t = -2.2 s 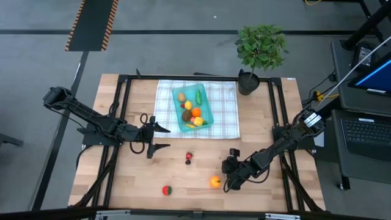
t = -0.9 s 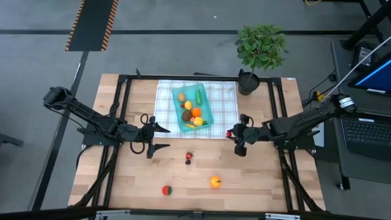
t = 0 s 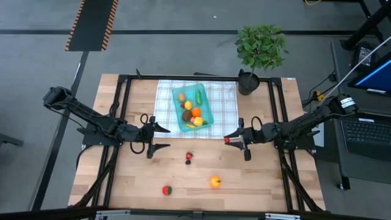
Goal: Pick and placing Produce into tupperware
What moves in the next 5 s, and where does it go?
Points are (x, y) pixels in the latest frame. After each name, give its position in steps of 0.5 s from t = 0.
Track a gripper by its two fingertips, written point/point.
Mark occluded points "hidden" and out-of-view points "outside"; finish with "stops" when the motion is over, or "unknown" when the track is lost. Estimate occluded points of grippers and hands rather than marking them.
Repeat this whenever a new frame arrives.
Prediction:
small red berry: (227, 140) (226, 136) (226, 131) (224, 125) (213, 114) (198, 106) (198, 109) (199, 108) (200, 108) hidden hidden
robot's right gripper: (225, 143)/(224, 138) (224, 139)/(224, 134) (224, 133)/(225, 129) (223, 127)/(224, 123) (211, 116)/(212, 112) (195, 108)/(196, 103) (196, 112)/(197, 108) (199, 110)/(200, 107) (199, 111)/(200, 107) stops

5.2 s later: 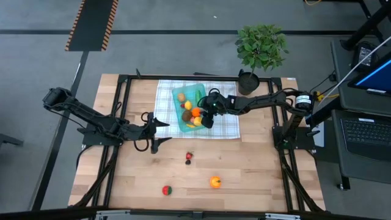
robot's left gripper: (170, 126)/(172, 137) (170, 126)/(172, 137) (170, 125)/(172, 137) (171, 133)/(171, 145) (176, 139)/(177, 151) (184, 144)/(188, 155) (185, 146)/(192, 156) (186, 148)/(193, 157) stops
robot's right gripper: (200, 113)/(202, 108) (201, 112)/(203, 106) (212, 129)/(212, 121) (217, 136)/(217, 128) (217, 139)/(217, 131) (225, 140)/(225, 132) stops

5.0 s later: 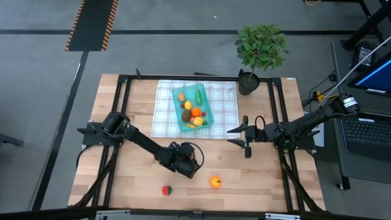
red strawberry: (189, 155) hidden hidden hidden hidden hidden hidden (175, 145) (176, 133) (177, 120) (180, 109)
robot's left gripper: (187, 150)/(195, 158) (187, 150)/(194, 157) (189, 151)/(192, 155) (188, 151)/(191, 155) (179, 149)/(182, 154) (173, 146)/(175, 151) (178, 150)/(178, 156) (179, 147)/(179, 152) (178, 128)/(180, 133) (178, 119)/(181, 124) (179, 107)/(182, 111)
robot's right gripper: (227, 140)/(227, 133) (227, 140)/(227, 133) (227, 140)/(227, 133) (227, 141)/(227, 133) (227, 141)/(227, 133) (227, 141)/(227, 133) (227, 141)/(227, 133) (227, 141)/(227, 133) (227, 134)/(228, 127) (227, 131)/(229, 123) (227, 130)/(229, 123)

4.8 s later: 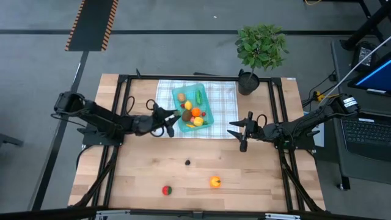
red strawberry: (177, 114) (184, 103) (190, 94) (189, 90) (189, 92) (190, 95) hidden hidden hidden (193, 95) (193, 95)
robot's left gripper: (179, 111)/(181, 115) (185, 102)/(187, 106) (190, 89)/(193, 93) (189, 88)/(192, 92) (189, 90)/(191, 94) (194, 92)/(196, 95) (194, 94)/(196, 97) (192, 92)/(196, 97) (192, 95)/(195, 101) (180, 110)/(182, 118) (172, 118)/(174, 126)
robot's right gripper: (227, 131)/(229, 123) (227, 124)/(230, 117) (227, 118)/(231, 111) (227, 115)/(231, 108) (227, 114)/(230, 108) (227, 114)/(230, 108) (227, 114)/(230, 108) (227, 114)/(230, 108) (227, 114)/(231, 108) (226, 118)/(229, 111) (222, 128)/(225, 116)

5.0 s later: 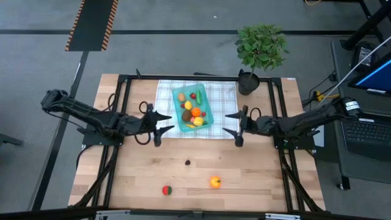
robot's left gripper: (172, 118)/(174, 126) (171, 124)/(173, 132) (168, 132)/(169, 140) (166, 139)/(166, 147) stops
robot's right gripper: (222, 128)/(225, 116) (227, 151)/(226, 137) (225, 166)/(223, 152) (222, 186)/(218, 172) (217, 193)/(213, 179) (216, 191)/(213, 177) (215, 190)/(213, 177) (215, 190)/(213, 176) (215, 190)/(213, 177) (214, 189)/(213, 178) (214, 183)/(214, 172)

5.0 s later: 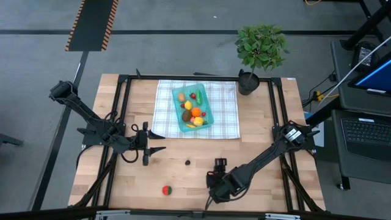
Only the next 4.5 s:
orange bell pepper: hidden hidden (220, 165) (215, 163) (213, 156) (212, 142) (211, 126) (214, 118) (210, 105) (205, 101)
robot's left gripper: (166, 139)/(166, 147) (166, 140)/(166, 148) (166, 140)/(166, 148) (166, 140)/(166, 148) (166, 140)/(166, 148) (168, 128)/(170, 136) (172, 126)/(172, 134) (173, 118)/(173, 126) (172, 115)/(173, 122) (172, 110)/(172, 117)
robot's right gripper: (214, 183)/(214, 172) (215, 175)/(215, 163) (218, 171)/(219, 160) (211, 169)/(212, 158) (210, 162)/(210, 151) (206, 144)/(208, 133) (205, 130)/(209, 121) (208, 120)/(214, 112) (204, 108)/(209, 101) (200, 102)/(205, 95)

